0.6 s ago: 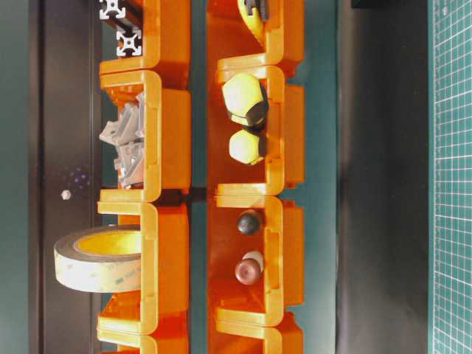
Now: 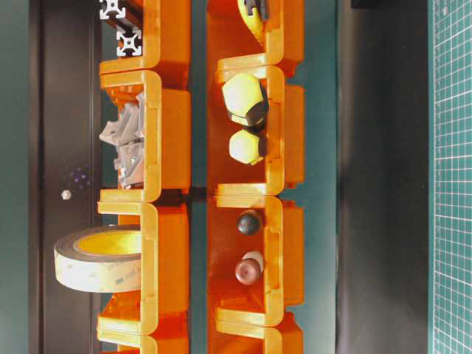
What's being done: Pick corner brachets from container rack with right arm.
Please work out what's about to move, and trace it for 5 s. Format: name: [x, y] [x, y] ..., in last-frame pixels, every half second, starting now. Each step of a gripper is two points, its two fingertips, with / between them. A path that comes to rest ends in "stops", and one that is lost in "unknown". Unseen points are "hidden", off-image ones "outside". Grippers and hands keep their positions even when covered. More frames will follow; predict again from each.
silver corner bracket: [133, 164] [133, 164] [133, 164] [133, 164] [133, 164] [133, 164] [133, 164] [133, 164] [133, 162] [130, 161] [120, 162]
black robot gripper: outside outside outside outside [43, 117]/[40, 115] [82, 134]/[78, 133] [116, 146]/[111, 145] [141, 151]/[136, 148] [147, 146]/[143, 143] [144, 143]/[141, 142] [129, 147]/[126, 146]

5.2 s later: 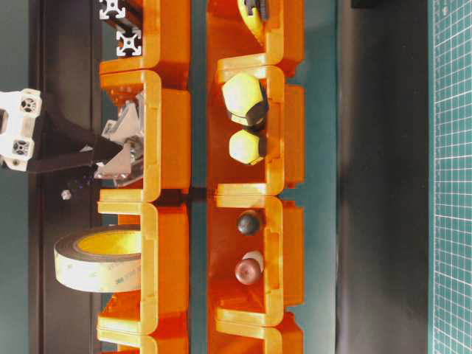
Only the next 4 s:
silver corner bracket: [115, 162] [60, 157] [17, 153] hidden [123, 72] [367, 143] [447, 174] hidden hidden
black robot gripper: [122, 149]/[120, 148] [66, 141]/[63, 140] [21, 135]/[18, 134] outside [144, 39]/[135, 44] [386, 112]/[371, 118] [471, 148]/[456, 150] [471, 156]/[458, 153] [471, 156]/[454, 153]

